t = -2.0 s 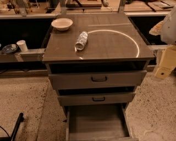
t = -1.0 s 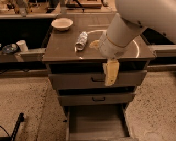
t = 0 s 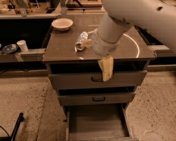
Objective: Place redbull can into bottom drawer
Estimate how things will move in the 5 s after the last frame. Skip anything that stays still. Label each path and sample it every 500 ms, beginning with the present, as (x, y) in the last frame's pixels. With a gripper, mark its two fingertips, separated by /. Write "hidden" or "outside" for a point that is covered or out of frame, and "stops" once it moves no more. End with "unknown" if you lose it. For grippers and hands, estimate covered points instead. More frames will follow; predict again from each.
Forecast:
silver redbull can: (82, 41) (82, 41) (82, 41) (82, 41) (83, 40) (85, 39) (88, 34) (101, 24) (127, 38) (130, 49) (127, 63)
robot gripper with yellow fingers: (81, 45)/(105, 80) (76, 40)/(104, 66) (70, 35)/(103, 51) (69, 34)/(100, 42) (75, 40)/(95, 44) (78, 41)/(90, 46) (77, 35)/(88, 45) (90, 20)/(98, 36) (115, 29)/(121, 50) (117, 42)/(121, 59) (116, 55)/(119, 72)

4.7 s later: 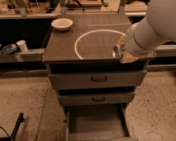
silver redbull can: (130, 53) (125, 72) (117, 98) (118, 97) (124, 104) (124, 106) (122, 110) (115, 116) (109, 123) (104, 127) (100, 127)
robot gripper with yellow fingers: (117, 46)/(121, 62) (115, 63)/(117, 80) (111, 89)/(110, 102) (112, 88)/(111, 101) (118, 96)/(117, 108) (119, 99)/(116, 110) (118, 102)/(115, 113) (112, 108)/(109, 119) (107, 115)/(104, 125) (102, 120)/(99, 130) (98, 120)/(96, 129)

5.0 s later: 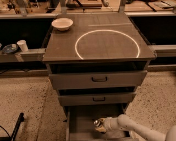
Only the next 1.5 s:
silver redbull can: (100, 127) (99, 127) (97, 127) (94, 126)
robot gripper with yellow fingers: (98, 120)/(96, 129) (97, 120)/(94, 129) (99, 117)/(95, 133) (100, 114)/(96, 138)

